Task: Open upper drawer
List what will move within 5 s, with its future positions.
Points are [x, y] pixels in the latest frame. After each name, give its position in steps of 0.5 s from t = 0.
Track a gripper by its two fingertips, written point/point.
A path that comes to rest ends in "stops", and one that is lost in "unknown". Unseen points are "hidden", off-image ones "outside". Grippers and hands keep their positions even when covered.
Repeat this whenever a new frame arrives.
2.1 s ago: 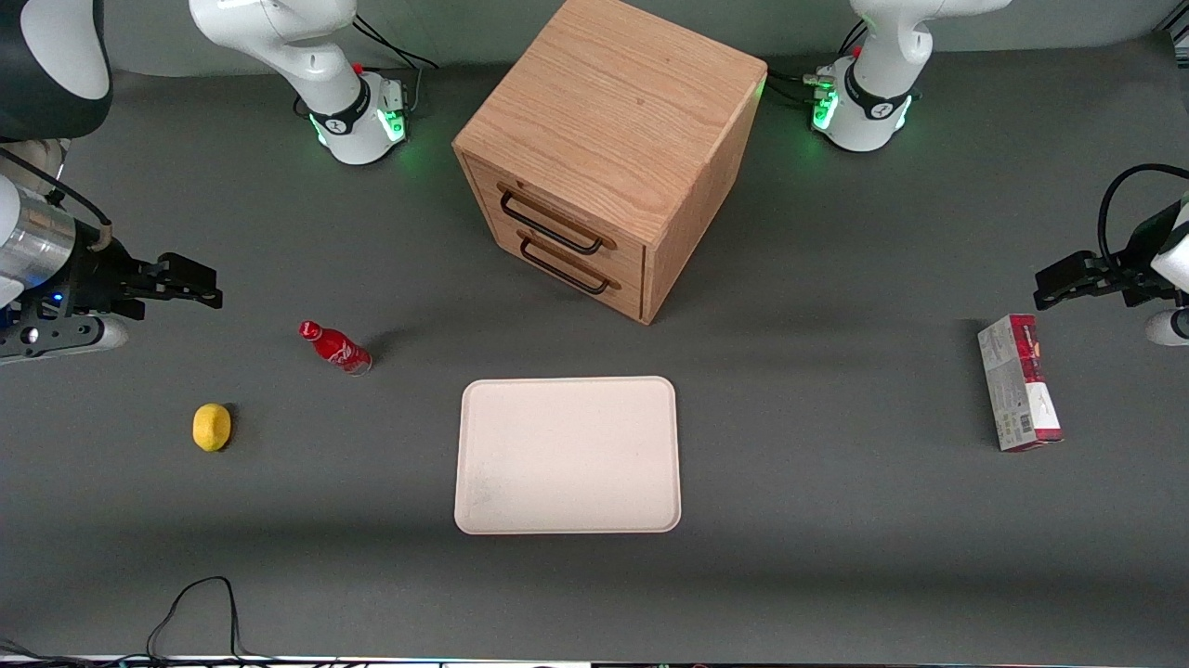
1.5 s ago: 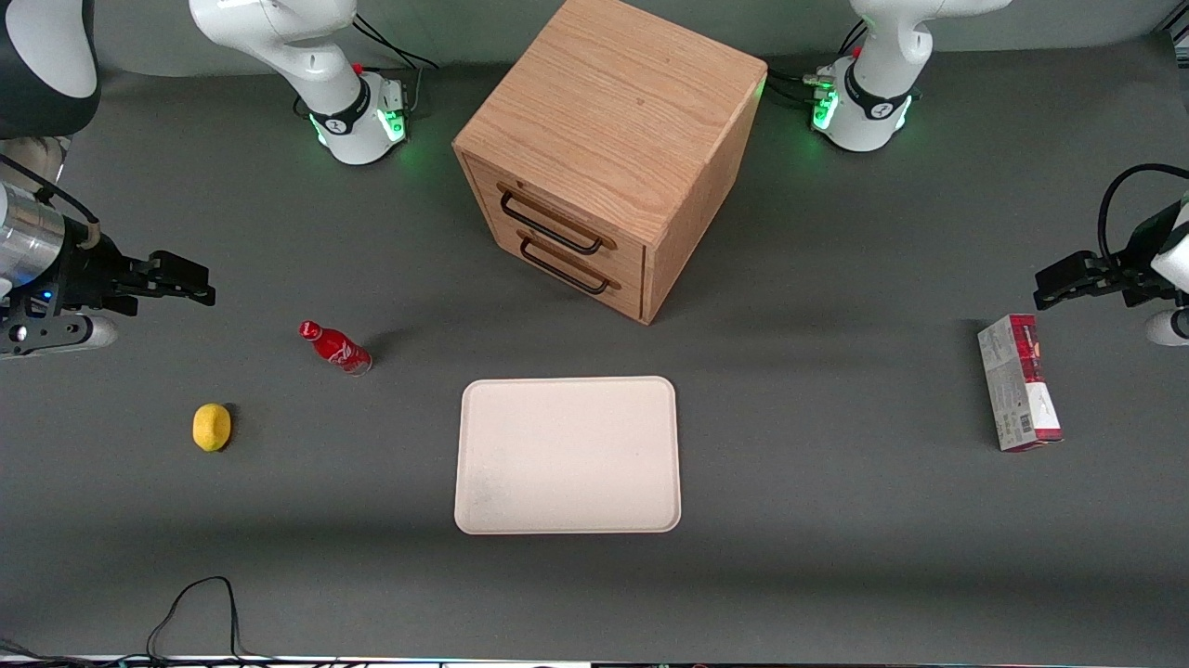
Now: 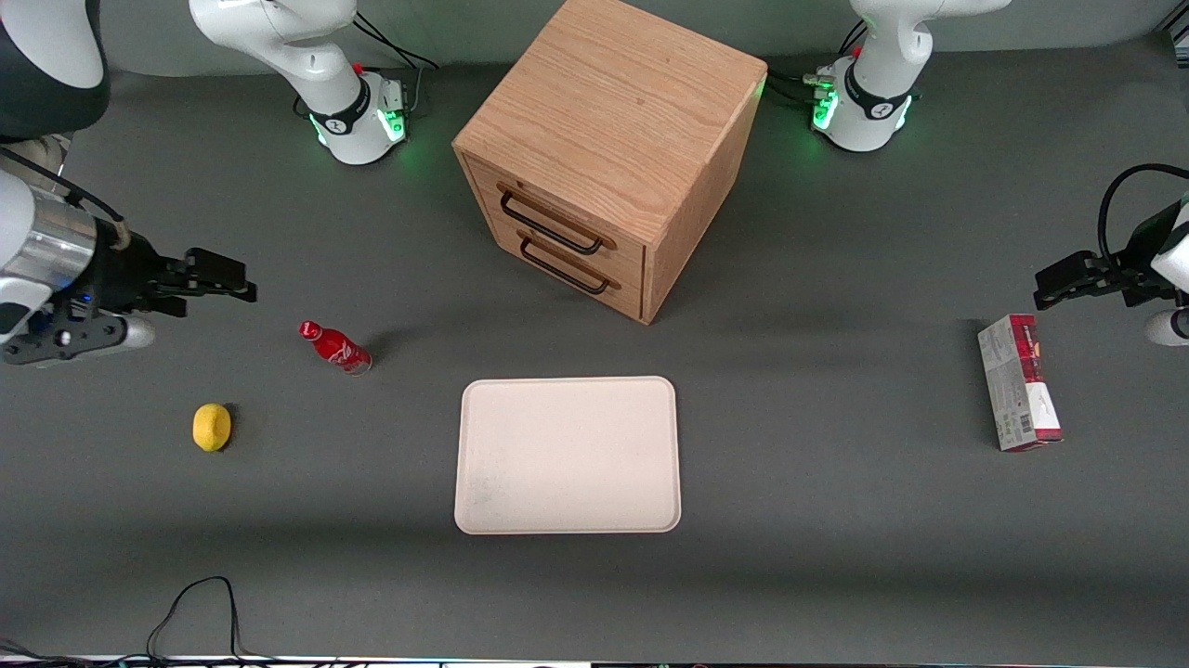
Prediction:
gripper: [188, 309]/[253, 295] [270, 324]/[332, 303] [329, 329]/[391, 296] [434, 301]/[486, 256] [493, 299]/[532, 248] [508, 285]/[543, 236] [502, 275]/[536, 227] [515, 275]/[548, 228] [519, 278]/[553, 232] [521, 281]/[553, 234] [520, 297]/[553, 252]

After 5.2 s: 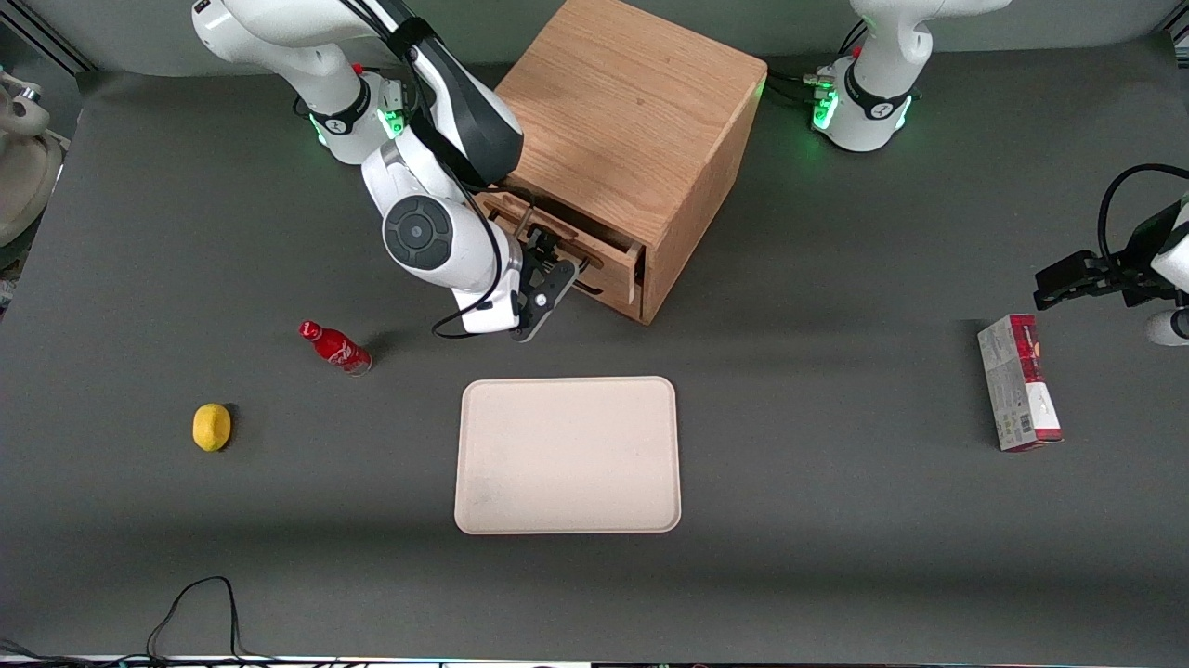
upper wooden drawer with black handle: [589, 173] [578, 189] [570, 200] [563, 211] [556, 221] [547, 234] [538, 247] [529, 259] [523, 268] [519, 274] [515, 280]
gripper: [518, 302]/[552, 257] [504, 315]/[537, 269] [491, 327]/[525, 281] [481, 341]/[516, 295] [472, 353]/[507, 307] [461, 371]/[496, 325] [448, 389]/[484, 343] [443, 401]/[480, 355] [433, 413]/[471, 367] [420, 422]/[459, 376] [406, 427]/[447, 381]

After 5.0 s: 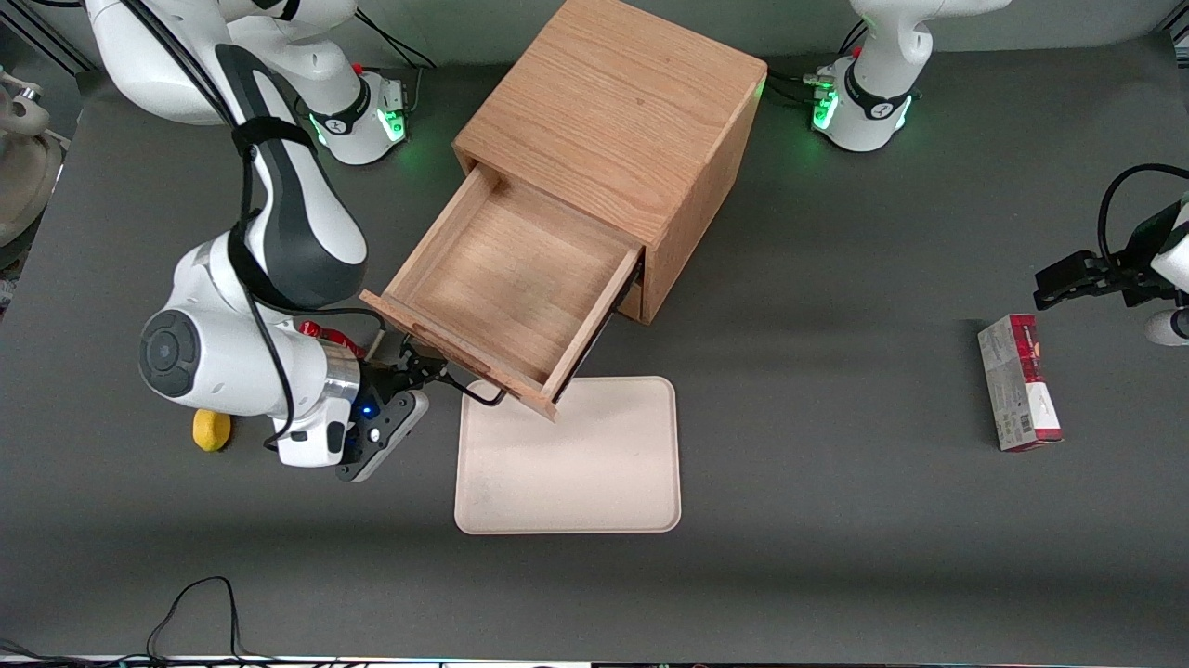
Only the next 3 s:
gripper: [406, 427]/[447, 381] [378, 415]/[419, 364] [290, 382]/[340, 335] [228, 352]/[291, 324] [194, 333]/[261, 313] [176, 325]/[245, 311] [156, 299]/[224, 286]

